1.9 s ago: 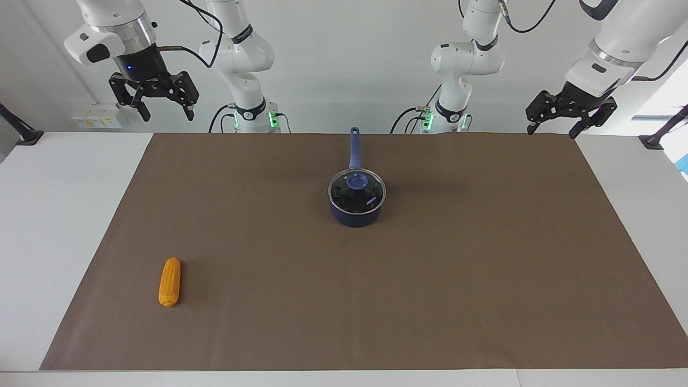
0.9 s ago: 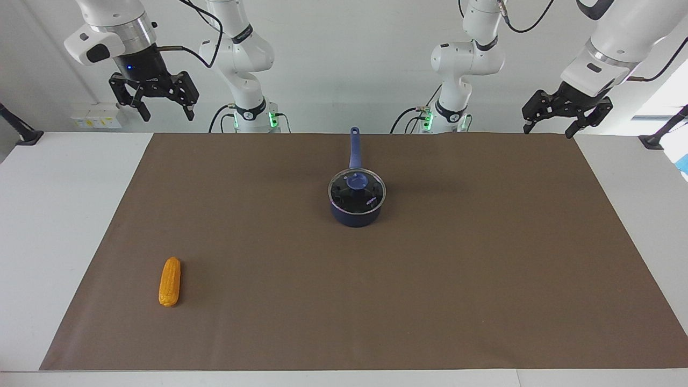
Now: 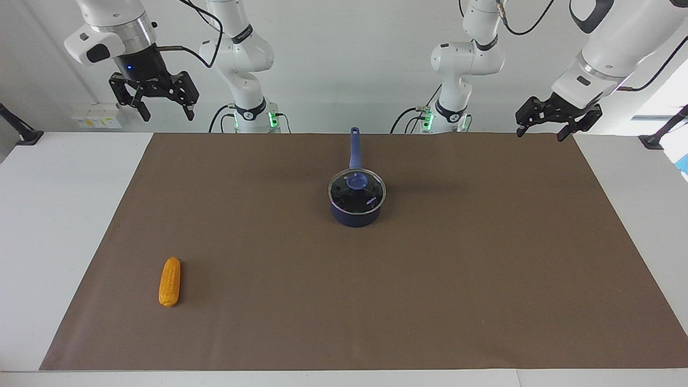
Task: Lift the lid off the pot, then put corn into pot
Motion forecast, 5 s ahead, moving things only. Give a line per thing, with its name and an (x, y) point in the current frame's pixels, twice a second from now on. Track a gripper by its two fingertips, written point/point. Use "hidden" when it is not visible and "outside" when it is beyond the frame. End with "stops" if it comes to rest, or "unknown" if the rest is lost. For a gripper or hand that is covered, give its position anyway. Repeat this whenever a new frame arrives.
glass lid with blue knob: (357, 190) (357, 190) (357, 190) (357, 190) (357, 190) (357, 190) (357, 190) (357, 190) (359, 190) (369, 189) (417, 192)
robot's left gripper: (521, 134)/(559, 138) (489, 150)/(526, 153) (452, 161)/(488, 163) (407, 173)/(441, 173) (365, 184)/(396, 182) (342, 183)/(371, 181) (342, 183)/(371, 182) (344, 183)/(372, 182) (346, 183)/(366, 182) (353, 178)/(374, 176) (403, 181)/(426, 178)
robot's right gripper: (149, 118)/(190, 118) (149, 118)/(190, 118) (149, 118)/(190, 118) (149, 118)/(190, 118) (149, 118)/(189, 117) (141, 116)/(181, 117) (135, 135)/(176, 136) (149, 220)/(187, 221) (159, 259)/(194, 260) (152, 285)/(186, 284) (155, 286)/(189, 285)

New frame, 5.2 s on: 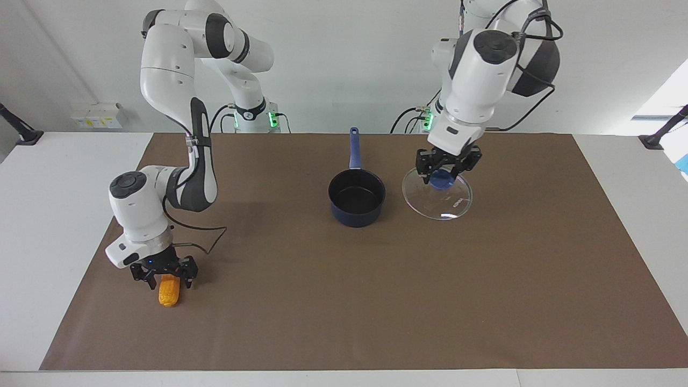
glass lid with blue knob: (437, 193) (504, 199) (557, 198) (545, 204) (525, 213) stops
yellow corn cob: (170, 282) (170, 282) (170, 281) (167, 271) (182, 225) (239, 195) (297, 180) (334, 176) (347, 180) (353, 187) (353, 193)
robot's left gripper: (427, 182)/(451, 180) (499, 189)/(522, 188) (560, 186)/(582, 186) (543, 195)/(562, 194) (520, 208)/(538, 206) (519, 206)/(545, 204) (530, 198)/(560, 198) (519, 187)/(553, 188) (518, 173)/(552, 175) (522, 154)/(558, 155) (525, 141)/(562, 142)
robot's right gripper: (154, 287)/(187, 286) (155, 291)/(183, 290) (163, 293)/(177, 292) (157, 285)/(173, 284) (172, 232)/(187, 232) (232, 205)/(246, 207) (291, 187)/(304, 191) (324, 184)/(336, 188) (340, 185)/(352, 188) (348, 195)/(359, 197) (347, 199)/(359, 201)

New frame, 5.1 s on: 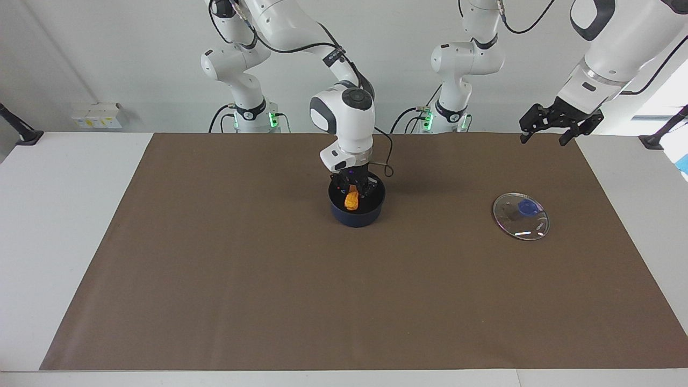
robot's right gripper: (347, 199)/(359, 202) (342, 196)/(366, 202) (310, 186)/(341, 190) (235, 170)/(271, 171) (188, 152)/(226, 153) (157, 128)/(197, 130) (146, 119)/(186, 121) (148, 121)/(187, 123) (149, 124)/(189, 125) (148, 128)/(188, 129) (145, 127)/(185, 129)

